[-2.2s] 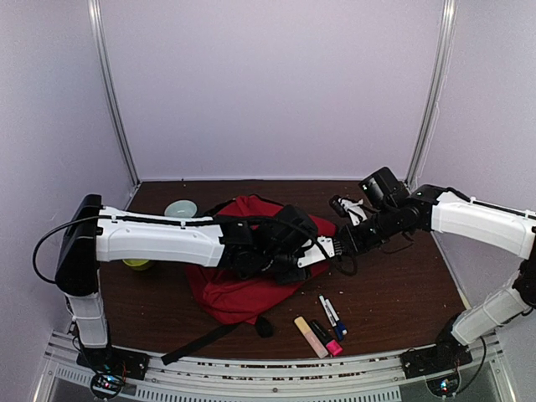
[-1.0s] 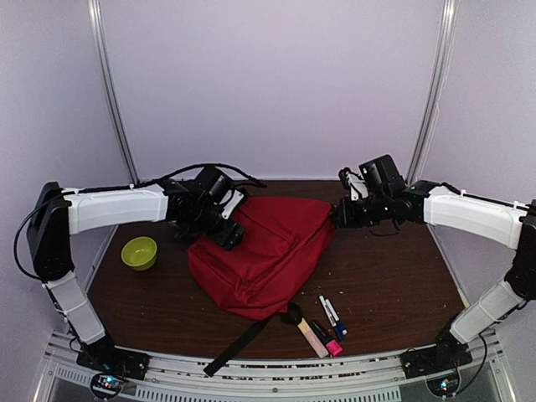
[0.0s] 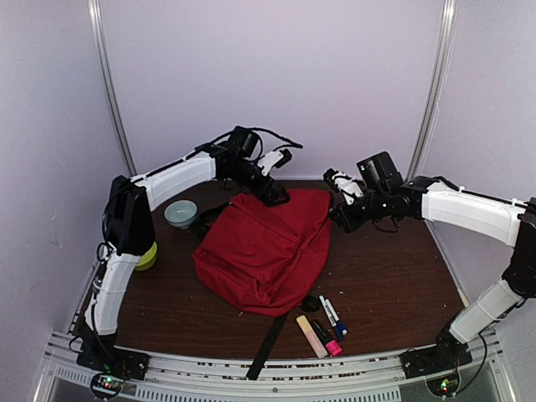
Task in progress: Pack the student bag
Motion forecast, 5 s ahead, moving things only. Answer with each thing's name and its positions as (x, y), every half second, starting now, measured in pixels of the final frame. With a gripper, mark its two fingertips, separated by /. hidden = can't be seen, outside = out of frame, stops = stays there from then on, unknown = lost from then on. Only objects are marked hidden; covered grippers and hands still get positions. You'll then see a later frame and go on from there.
red backpack: (265, 250) (261, 252) (258, 255) (257, 259) (258, 261) (259, 261) (260, 260) (261, 260) (261, 261) (258, 262) (255, 264)
pale yellow highlighter: (311, 337) (309, 340) (307, 344) (305, 346) (304, 348) stops
robot's left gripper: (273, 184)/(288, 201) (281, 210)/(286, 214) (276, 212)/(277, 213) (262, 181)/(274, 198) (311, 206)/(316, 223) (318, 237)/(324, 254) (323, 246)/(326, 253) (324, 248)/(324, 249) (309, 255)/(310, 257) (292, 252)/(292, 254) (299, 248)/(299, 273)
robot's right gripper: (331, 218)/(331, 218) (326, 241)/(326, 241) (327, 244)/(327, 244) (316, 247)/(316, 247) (323, 237)/(323, 237) (324, 242)/(324, 242) (327, 237)/(327, 237) (335, 224)/(335, 224) (350, 222)/(350, 222) (340, 218)/(340, 218) (332, 218)/(332, 218)

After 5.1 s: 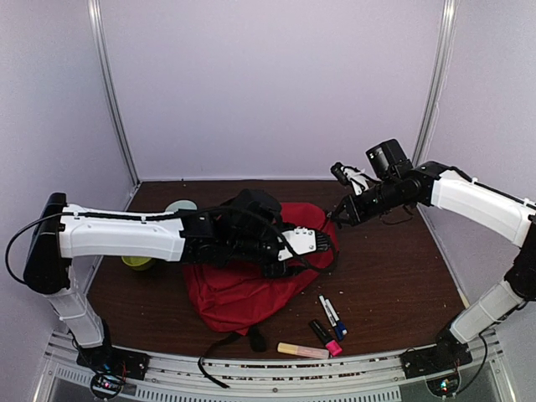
red backpack: (255, 264) (255, 263) (255, 262) (255, 263) (245, 256) (245, 274) (245, 279) (250, 279) (250, 260) (251, 266) (253, 282)
robot's left gripper: (303, 242)/(305, 269) (323, 239)/(327, 250) (316, 233)/(316, 234) (291, 245)/(291, 246) (259, 233)/(259, 235) (248, 254)/(246, 284) (292, 255)/(294, 278) (287, 267)/(288, 268) (246, 242)/(247, 243) (216, 234)/(220, 268) (297, 232)/(298, 269)
robot's right gripper: (332, 218)/(332, 218) (337, 219)/(337, 219) (339, 205)/(339, 205) (336, 201)/(336, 201) (329, 200)/(329, 200) (310, 245)/(310, 245) (312, 243)/(312, 243) (344, 231)/(344, 231) (332, 200)/(332, 200) (330, 227)/(330, 227) (321, 235)/(321, 235)

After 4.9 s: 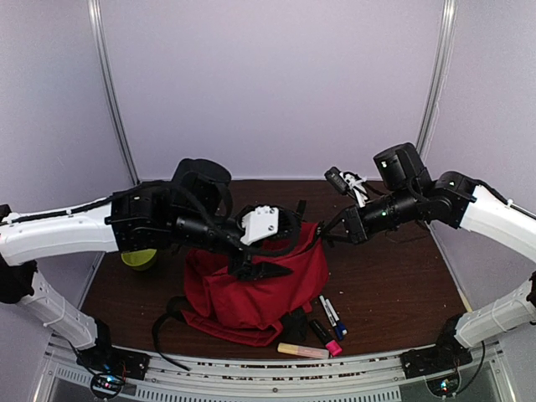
red backpack: (253, 282) (254, 283) (247, 279) (239, 275) (242, 278) (247, 284) (248, 287) (249, 288) (254, 277) (254, 271) (252, 272)
robot's left gripper: (291, 235)/(290, 272) (309, 246)/(310, 255) (289, 241)/(289, 242) (253, 238)/(254, 240) (247, 243)/(247, 246) (254, 252)/(254, 279) (213, 262)/(226, 283) (195, 272)/(215, 282) (223, 252)/(242, 260) (212, 180)/(231, 192) (289, 252)/(293, 280)
robot's right gripper: (321, 235)/(321, 235) (324, 233)/(324, 233) (330, 222)/(330, 222) (314, 219)/(314, 219) (311, 224)/(311, 224) (325, 255)/(325, 255) (324, 258)/(324, 258) (323, 263)/(323, 263) (326, 271)/(326, 271) (313, 269)/(313, 269) (311, 261)/(311, 261)

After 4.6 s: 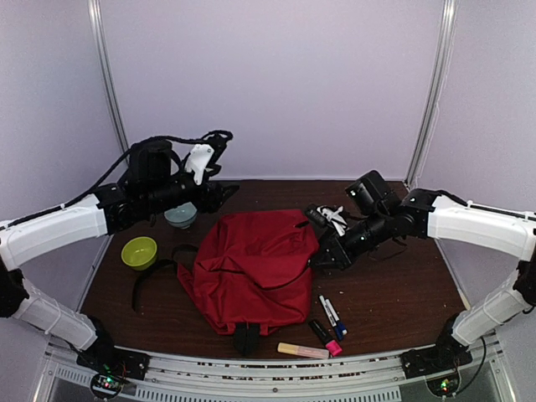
red backpack: (253, 271) (252, 272) (250, 271) (248, 270) (247, 269) (250, 273) (252, 276) (268, 266) (291, 244) (297, 249) (299, 249)
white marker with blue cap: (331, 317) (331, 317) (331, 317) (331, 317) (331, 317) (331, 317) (331, 317) (331, 318) (332, 320) (342, 318) (342, 318)
white marker with blue cap: (336, 317) (336, 317) (336, 317) (336, 317) (336, 317) (336, 317) (336, 317) (336, 317) (336, 317) (346, 313) (348, 311)
robot's left gripper: (222, 171)/(240, 189) (298, 264)/(302, 296) (277, 274)/(277, 275) (266, 275)/(266, 277) (261, 281)/(262, 286) (227, 220)/(244, 245) (194, 265)/(214, 275) (248, 288)/(260, 308) (236, 216)/(248, 250) (221, 174)/(241, 201) (243, 163)/(255, 195)
robot's right gripper: (311, 266)/(311, 266) (311, 259)/(311, 259) (317, 254)/(317, 254) (329, 247)/(329, 247) (321, 248)/(323, 248) (325, 241)/(346, 241) (308, 266)/(311, 266) (301, 205)/(302, 205) (294, 180)/(295, 179) (292, 245)/(292, 244) (294, 247)/(293, 245)

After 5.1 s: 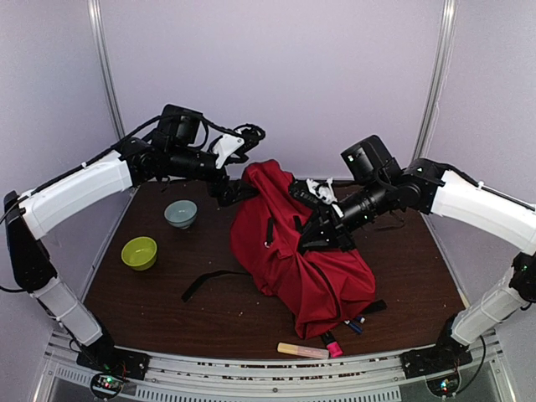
red backpack: (299, 250) (292, 249) (260, 239) (264, 244) (266, 247) (266, 252) (259, 258) (258, 259) (258, 259) (256, 259) (253, 260)
white marker with blue cap: (343, 318) (345, 313) (350, 298) stops
white marker with blue cap: (348, 311) (351, 308) (357, 299) stops
robot's left gripper: (248, 161)/(258, 194) (253, 192)/(253, 193) (199, 201)/(199, 201) (224, 215)/(225, 216) (237, 223)/(238, 223) (260, 229)/(282, 275) (229, 174)/(265, 201) (257, 201)/(282, 218) (276, 215)/(277, 215) (272, 215)/(273, 216) (267, 215)/(269, 216)
robot's right gripper: (294, 247)/(294, 246) (309, 233)/(309, 231) (329, 203)/(345, 188) (301, 214)/(317, 210) (303, 220)/(303, 220) (291, 205)/(291, 205) (288, 212)/(288, 212) (288, 214)/(289, 214) (317, 197)/(325, 191) (297, 231)/(302, 231) (296, 218)/(301, 218)

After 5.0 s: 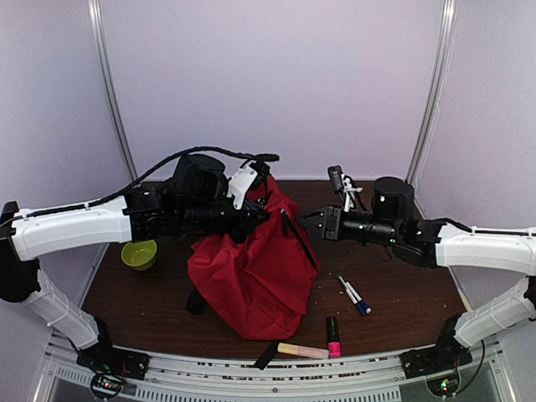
red backpack: (253, 260) (253, 260) (251, 260) (243, 259) (239, 258) (238, 258) (238, 258) (239, 258) (243, 251) (266, 215) (290, 254)
robot's left gripper: (267, 215)/(269, 216) (267, 216)/(268, 216) (265, 215)/(267, 216) (242, 205)/(243, 206) (236, 204)/(237, 205) (237, 204)/(238, 206) (239, 205)/(240, 207) (240, 205)/(241, 206) (243, 204)/(243, 205) (238, 178)/(250, 198) (248, 171)/(262, 208)
robot's right gripper: (296, 218)/(301, 218) (282, 232)/(290, 231) (280, 224)/(280, 224) (320, 269)/(320, 269) (319, 252)/(330, 246) (283, 230)/(297, 220) (289, 238)/(302, 225) (286, 233)/(297, 223) (287, 212)/(288, 211) (292, 143)/(293, 142) (286, 189)/(286, 188)

